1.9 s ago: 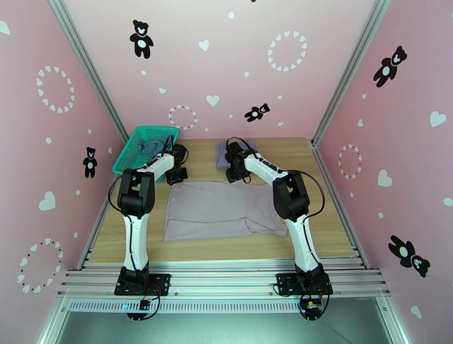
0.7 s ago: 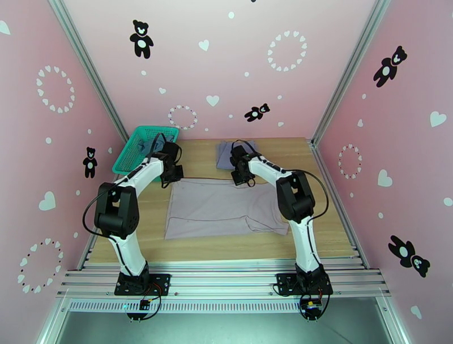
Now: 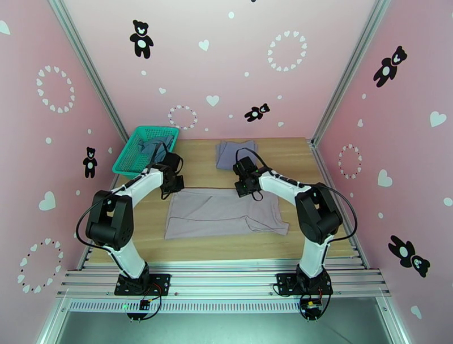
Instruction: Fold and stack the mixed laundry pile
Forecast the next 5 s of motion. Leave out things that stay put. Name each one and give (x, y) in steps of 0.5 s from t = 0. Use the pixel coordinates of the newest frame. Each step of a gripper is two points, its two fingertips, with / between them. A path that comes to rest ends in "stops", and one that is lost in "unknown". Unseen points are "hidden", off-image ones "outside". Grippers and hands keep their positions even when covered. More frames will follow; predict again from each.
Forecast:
light mauve shirt: (226, 212) (226, 213) (226, 213) (226, 213) (226, 213) (226, 213) (226, 213) (228, 212) (235, 208) (239, 205) (239, 204)
left gripper: (174, 192)/(176, 192) (174, 200)/(176, 200) (173, 199)/(177, 199) (173, 201)/(178, 201) (173, 203)/(178, 202) (172, 199)/(177, 198) (177, 203)/(181, 202) (183, 203)/(186, 202) (195, 204)/(198, 204) (200, 205)/(202, 204) (192, 199)/(196, 198)
right gripper: (244, 196)/(246, 195) (243, 205)/(245, 205) (240, 200)/(245, 199) (241, 203)/(246, 202) (241, 209)/(246, 208) (239, 211)/(244, 210) (250, 224)/(255, 223) (249, 227)/(253, 226) (254, 212)/(257, 211) (258, 204)/(261, 204) (254, 207)/(258, 206)

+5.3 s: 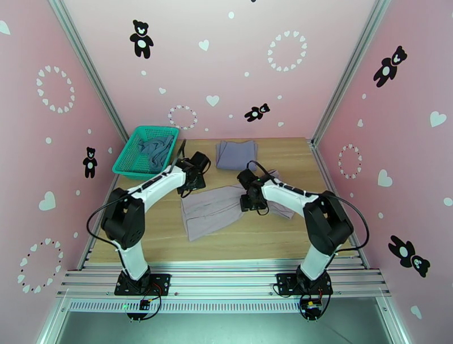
light mauve shirt: (239, 204) (239, 204) (238, 204) (238, 204) (238, 204) (240, 203) (241, 202) (243, 201) (247, 201) stops
left gripper: (190, 193)/(196, 191) (180, 202)/(188, 199) (181, 202)/(187, 199) (182, 201)/(187, 199) (183, 200)/(186, 200) (188, 195)/(190, 194) (192, 189)/(195, 188) (198, 184)/(201, 184) (210, 184)/(213, 184) (222, 183)/(225, 183) (222, 185)/(226, 185)
right gripper: (248, 211)/(254, 210) (216, 226)/(222, 224) (206, 232)/(211, 229) (195, 237)/(200, 234) (185, 242)/(188, 239) (190, 237)/(194, 235) (196, 232)/(199, 231) (203, 228)/(206, 227) (217, 226)/(220, 224) (231, 223)/(234, 222) (233, 224)/(237, 223)

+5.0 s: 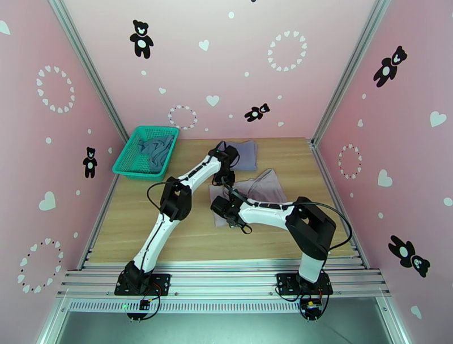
light mauve shirt: (250, 200) (250, 200) (250, 200) (250, 200) (250, 200) (250, 200) (249, 200) (246, 200) (233, 202) (224, 205) (222, 206)
left gripper: (222, 185)/(226, 185) (219, 178)/(225, 178) (214, 183)/(220, 182) (209, 187)/(216, 186) (207, 189)/(214, 188) (207, 189)/(214, 188) (209, 189)/(213, 188) (206, 191)/(209, 191) (191, 199)/(194, 198) (180, 206)/(183, 205) (184, 218)/(187, 217)
right gripper: (233, 224)/(237, 223) (243, 219)/(249, 218) (238, 211)/(244, 210) (232, 202)/(239, 201) (223, 208)/(230, 207) (212, 224)/(218, 221) (214, 224)/(218, 222) (212, 226)/(215, 225) (198, 231)/(200, 230) (192, 237)/(195, 236) (208, 241)/(211, 240)

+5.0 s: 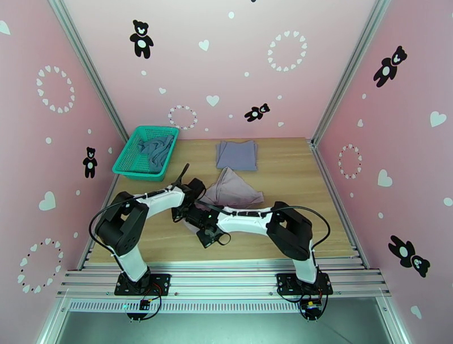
light mauve shirt: (222, 206) (226, 208) (225, 209) (225, 209) (225, 210) (225, 210) (225, 210) (224, 210) (223, 211) (221, 215) (218, 218)
left gripper: (184, 218)/(187, 217) (191, 225)/(194, 224) (201, 203)/(205, 202) (211, 181)/(217, 180) (218, 174)/(225, 173) (223, 175)/(227, 174) (225, 175)/(228, 175) (224, 175)/(227, 175) (224, 177)/(227, 177) (218, 185)/(221, 185) (210, 195)/(213, 195)
right gripper: (208, 241)/(211, 240) (226, 248)/(229, 247) (242, 224)/(245, 226) (258, 199)/(260, 205) (266, 188)/(267, 196) (261, 187)/(263, 193) (256, 187)/(258, 191) (254, 188)/(255, 190) (251, 188)/(253, 190) (243, 202)/(245, 203) (234, 219)/(236, 220)

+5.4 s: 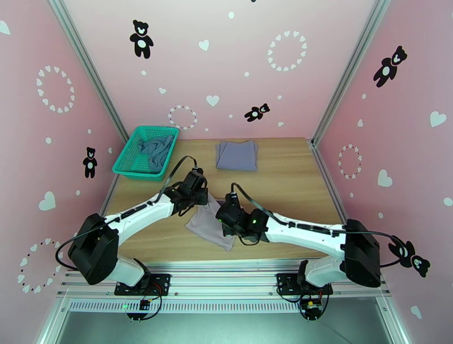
left gripper: (204, 202)/(206, 202) (196, 203)/(199, 203) (188, 203)/(192, 203) (177, 204)/(183, 204) (170, 205)/(176, 205) (172, 206)/(178, 206) (182, 211)/(188, 210) (194, 226)/(201, 224) (189, 229)/(195, 228) (184, 225)/(189, 225) (192, 237)/(196, 235)
right gripper: (226, 233)/(229, 233) (225, 223)/(228, 222) (223, 213)/(228, 212) (215, 204)/(221, 203) (200, 210)/(205, 209) (198, 224)/(201, 223) (210, 229)/(213, 228) (221, 238)/(224, 237) (224, 247)/(227, 245) (225, 233)/(228, 232) (232, 212)/(235, 212)

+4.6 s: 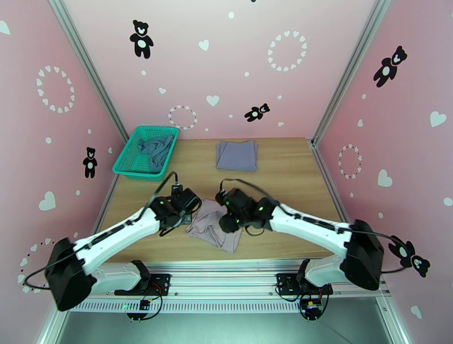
light mauve shirt: (217, 225) (219, 225) (220, 219) (215, 214) (209, 206) (208, 204) stops
left gripper: (183, 224)/(188, 224) (194, 241)/(197, 238) (201, 226)/(204, 224) (203, 208)/(206, 207) (197, 191)/(200, 190) (187, 192)/(190, 191) (198, 209)/(201, 209) (195, 209)/(198, 209) (184, 211)/(187, 211) (180, 203)/(183, 203) (181, 195)/(184, 193)
right gripper: (225, 229)/(229, 228) (234, 208)/(237, 207) (235, 216)/(237, 217) (227, 233)/(229, 234) (223, 227)/(225, 229) (220, 200)/(222, 201) (221, 195)/(224, 196) (221, 198)/(224, 198) (221, 199)/(224, 199) (218, 196)/(221, 196) (215, 193)/(218, 193)

